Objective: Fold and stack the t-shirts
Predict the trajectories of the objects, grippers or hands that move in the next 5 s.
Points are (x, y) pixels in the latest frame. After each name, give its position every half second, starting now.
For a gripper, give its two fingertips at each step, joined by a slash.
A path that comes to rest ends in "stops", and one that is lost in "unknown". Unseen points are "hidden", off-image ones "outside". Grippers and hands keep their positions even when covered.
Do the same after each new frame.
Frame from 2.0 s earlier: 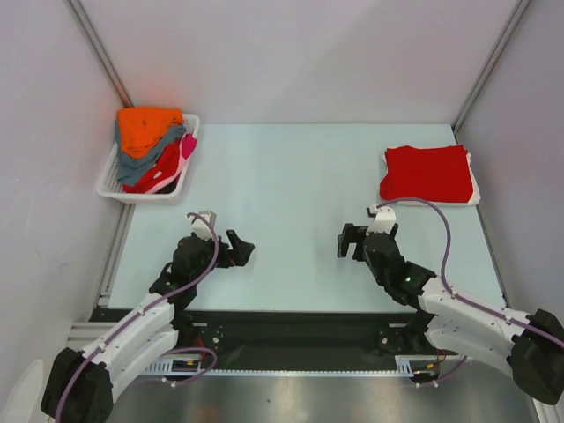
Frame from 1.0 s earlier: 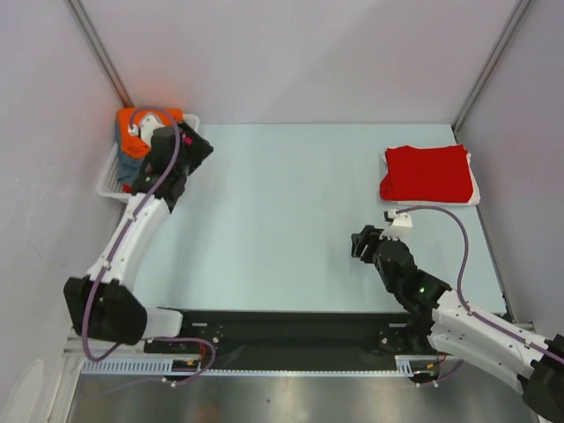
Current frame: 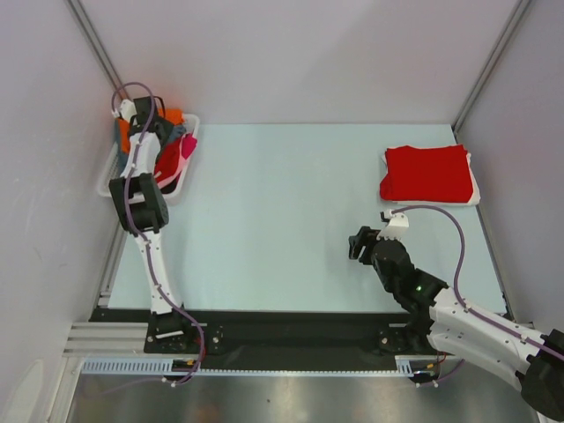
orange t-shirt: (146, 127) (148, 123) (158, 136) (223, 152) (284, 175) (297, 251) (297, 251) (298, 251) (303, 255) stops
robot's left gripper: (165, 136)/(169, 128) (152, 123)/(152, 122) (145, 122)/(145, 121) (177, 110)/(177, 109) (244, 147)/(249, 136) (244, 237)/(265, 228) (226, 236)/(242, 226) (235, 238)/(248, 229) (249, 238)/(261, 229) (251, 232)/(264, 221) (249, 229)/(264, 216)
robot's right gripper: (351, 237)/(370, 239) (351, 238)/(370, 239) (351, 240)/(370, 241) (352, 239)/(371, 240) (353, 238)/(372, 239) (344, 239)/(358, 238) (278, 226)/(294, 221) (263, 230)/(278, 225) (283, 227)/(283, 227) (279, 226)/(281, 225) (276, 227)/(285, 225)

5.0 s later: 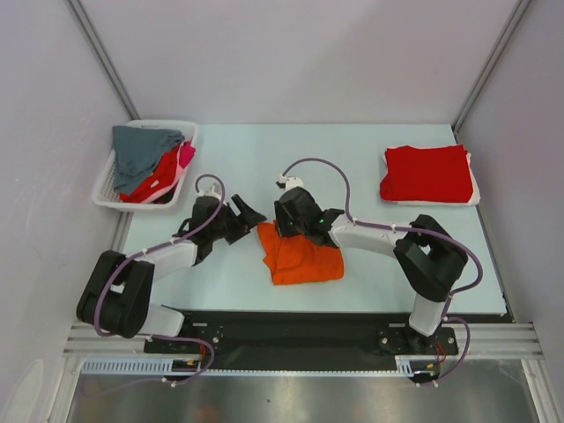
orange t-shirt: (302, 253) (304, 252) (305, 250) (304, 185) (283, 215) (287, 231) stops
robot's left gripper: (250, 230)/(265, 218) (260, 230)/(265, 226) (266, 220)/(266, 220) (221, 168)/(221, 168) (198, 199)/(201, 198) (199, 228)/(215, 218) (207, 223)/(224, 213) (207, 223)/(224, 214) (209, 224)/(225, 215) (218, 227)/(235, 220) (217, 226)/(234, 219)
robot's right gripper: (277, 227)/(284, 225) (275, 226)/(286, 224) (297, 218)/(297, 218) (381, 167)/(381, 167) (387, 203)/(399, 211) (358, 222)/(372, 228) (347, 194)/(362, 198) (355, 197)/(356, 197) (354, 207)/(354, 207) (379, 245)/(386, 249) (341, 237)/(350, 237)

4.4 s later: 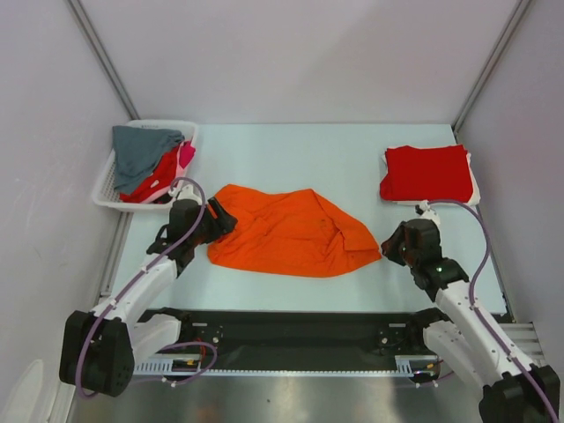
robot's left gripper: (218, 227)/(235, 220) (217, 227)/(234, 219) (216, 225)/(233, 218) (216, 218)/(234, 211) (222, 198)/(235, 194) (229, 207)/(237, 204) (233, 206)/(233, 206) (228, 195)/(228, 195) (229, 197)/(229, 197) (232, 201)/(232, 201) (225, 201)/(236, 198)
robot's right gripper: (383, 245)/(387, 247) (343, 236)/(354, 237) (347, 244)/(350, 243) (360, 228)/(360, 228) (357, 228)/(357, 228) (356, 227)/(356, 227) (356, 227)/(356, 227) (356, 221)/(358, 221) (355, 213)/(357, 213) (361, 212)/(361, 212) (362, 212)/(362, 212)

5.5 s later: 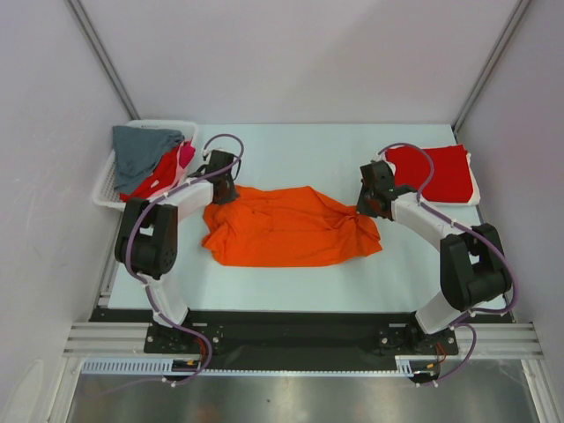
orange t-shirt: (285, 229) (286, 228) (295, 220) (294, 218) (293, 218) (293, 218) (293, 218) (293, 218) (293, 217) (294, 217) (296, 221)
robot's left gripper: (229, 199)/(229, 199) (227, 196)/(227, 196) (220, 200)/(220, 200) (216, 214)/(216, 214) (215, 228)/(215, 228) (216, 230)/(216, 230) (217, 231)/(217, 231) (217, 231)/(217, 231) (217, 229)/(217, 229) (213, 214)/(213, 214) (215, 224)/(215, 224)
robot's right gripper: (363, 210)/(363, 210) (365, 193)/(365, 193) (366, 156)/(366, 156) (357, 180)/(367, 184) (365, 203)/(373, 206) (369, 211)/(376, 214) (374, 211)/(382, 214) (373, 212)/(376, 213) (378, 208)/(378, 208) (392, 205)/(392, 205) (380, 245)/(396, 254)

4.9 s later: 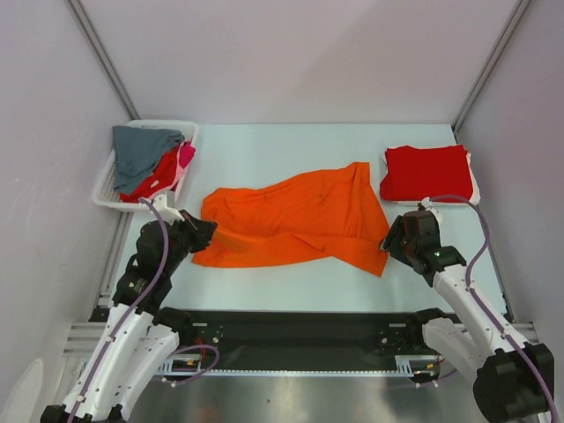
orange t-shirt: (296, 221) (296, 221) (296, 221) (294, 220) (281, 204) (258, 170) (250, 246) (256, 172) (263, 98) (283, 111) (298, 159)
robot's left gripper: (215, 223)/(215, 223) (216, 227)/(216, 227) (217, 226)/(217, 226) (219, 225)/(219, 225) (208, 172)/(208, 172) (65, 150)/(65, 150) (45, 124)/(45, 124) (207, 111)/(207, 111) outside (215, 95)/(215, 95) (220, 163)/(220, 163)
robot's right gripper: (382, 243)/(397, 252) (374, 260)/(386, 266) (373, 270)/(384, 276) (379, 263)/(379, 263) (379, 169)/(379, 169) (437, 139)/(437, 139) (468, 138)/(468, 138) (382, 153)/(382, 153) (426, 53)/(426, 53) (381, 122)/(381, 122) (375, 182)/(375, 182)

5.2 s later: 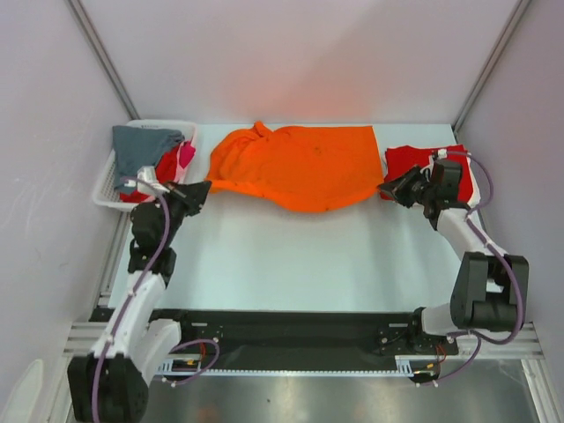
orange t-shirt: (298, 165) (292, 186) (290, 191) (289, 186) (288, 183) (290, 184) (292, 188) (291, 190) (289, 185) stops
robot's left gripper: (208, 181)/(208, 181) (200, 220)/(200, 220) (206, 224)/(206, 224) (203, 199)/(203, 199) (207, 171)/(207, 171) (202, 176)/(202, 176) (201, 205)/(201, 205) (203, 205)/(203, 205) (203, 186)/(203, 186) (205, 168)/(205, 168) (210, 159)/(210, 159)
robot's right gripper: (379, 187)/(379, 187) (375, 230)/(375, 230) (375, 230)/(375, 230) (379, 209)/(379, 209) (377, 200)/(377, 200) (375, 214)/(375, 214) (374, 241)/(374, 241) (378, 233)/(378, 233) (377, 212)/(377, 212) (375, 203)/(375, 203) (374, 200)/(374, 200)

